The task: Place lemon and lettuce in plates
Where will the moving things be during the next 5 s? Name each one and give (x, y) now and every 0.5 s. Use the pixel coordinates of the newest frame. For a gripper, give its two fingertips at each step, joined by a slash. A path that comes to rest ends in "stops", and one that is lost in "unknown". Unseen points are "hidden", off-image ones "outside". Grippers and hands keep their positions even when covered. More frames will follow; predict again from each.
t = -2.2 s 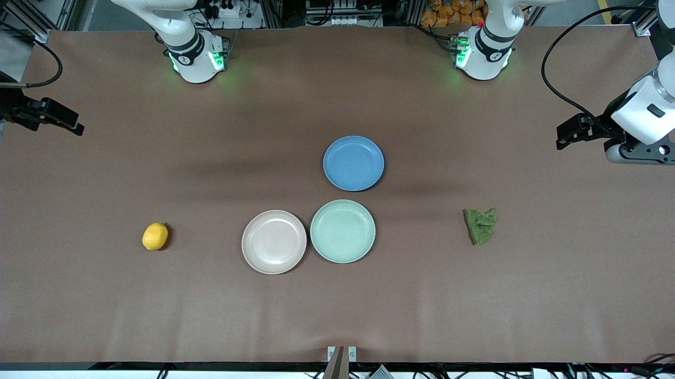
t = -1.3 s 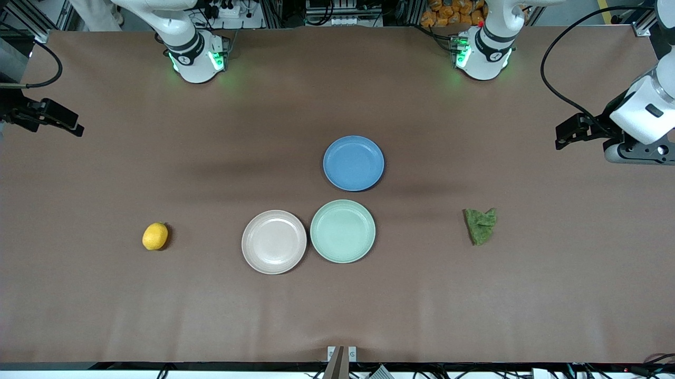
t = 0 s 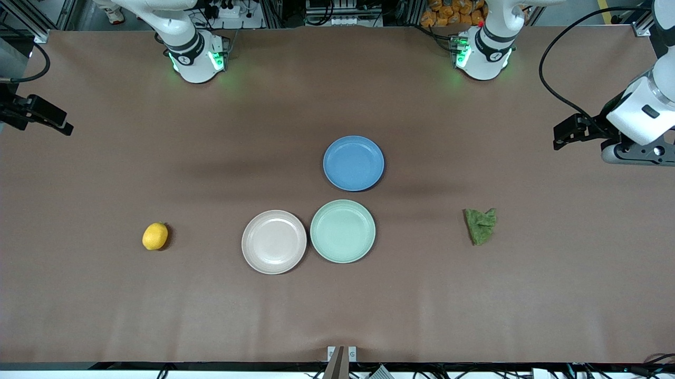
robot's left gripper: (556, 147)/(600, 149) (556, 147)/(600, 149) (556, 147)/(599, 149) (556, 147)/(599, 149) (553, 150)/(596, 152) (544, 160)/(585, 162) (531, 183)/(569, 185) (508, 198)/(542, 199) (494, 211)/(526, 211) (476, 224)/(505, 224) (465, 228)/(492, 228)
robot's right gripper: (28, 127)/(69, 131) (28, 126)/(70, 131) (29, 126)/(70, 131) (29, 127)/(71, 131) (32, 133)/(71, 139) (46, 151)/(83, 157) (62, 162)/(96, 169) (80, 178)/(112, 184) (91, 197)/(122, 203) (109, 213)/(137, 219) (112, 218)/(140, 224)

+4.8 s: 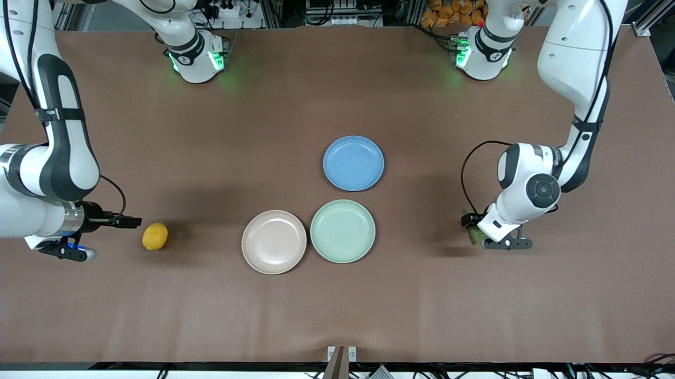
green lettuce leaf: (480, 225) (480, 225) (480, 226) (481, 228) hidden hidden (486, 234) (456, 234) (414, 237) (371, 239) (351, 235)
robot's left gripper: (467, 226)/(495, 226) (464, 228)/(491, 228) (464, 229)/(488, 230) (475, 233)/(478, 233) (477, 234)/(478, 234) (481, 236)/(482, 236) (481, 241)/(482, 241) (440, 238)/(441, 238) (390, 236)/(391, 236) (364, 244)/(365, 243) (344, 241)/(345, 241)
robot's right gripper: (112, 215)/(139, 221) (117, 222)/(143, 228) (119, 226)/(145, 233) (122, 229)/(147, 236) (124, 232)/(149, 239) (132, 235)/(156, 243) (134, 233)/(157, 243) (140, 230)/(162, 240) (142, 230)/(165, 240) (147, 232)/(163, 239) (151, 235)/(167, 244)

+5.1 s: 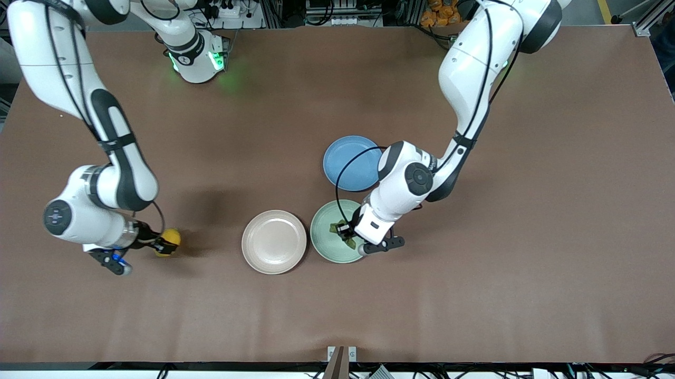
yellow lemon: (168, 242) (194, 242) (219, 243) (236, 247) (254, 251) (267, 254) stops
robot's left gripper: (342, 238)/(342, 238) (338, 237)/(340, 236) (334, 241)/(351, 238) (346, 235)/(363, 231) (367, 231)/(386, 227) (401, 234)/(426, 230) (456, 243)/(486, 239) (474, 246)/(504, 242) (502, 247)/(535, 242) (526, 225)/(560, 223) (535, 199)/(573, 198)
robot's right gripper: (160, 237)/(175, 247) (182, 238)/(196, 251) (212, 235)/(224, 250) (239, 242)/(249, 259) (259, 244)/(267, 261) (260, 239)/(272, 263) (213, 240)/(235, 256) (173, 236)/(199, 244) (170, 218)/(197, 225) (165, 199)/(192, 205) (154, 186)/(182, 192)

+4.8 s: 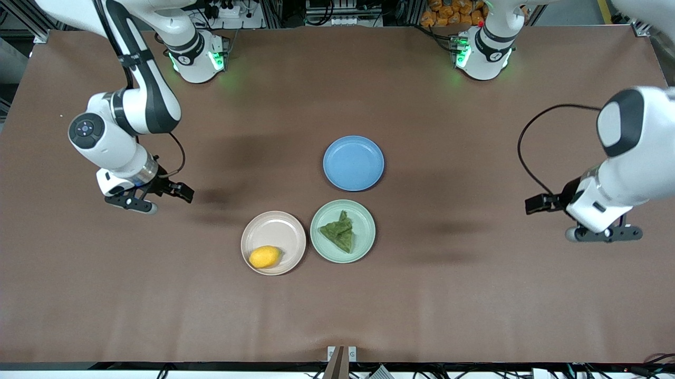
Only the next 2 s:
robot's left gripper: (528, 211)/(564, 210) (540, 176)/(580, 176) (552, 142)/(595, 143) stops
robot's right gripper: (162, 193)/(189, 199) (140, 179)/(169, 187) (114, 167)/(146, 176) (84, 159)/(119, 170) (63, 145)/(100, 156)

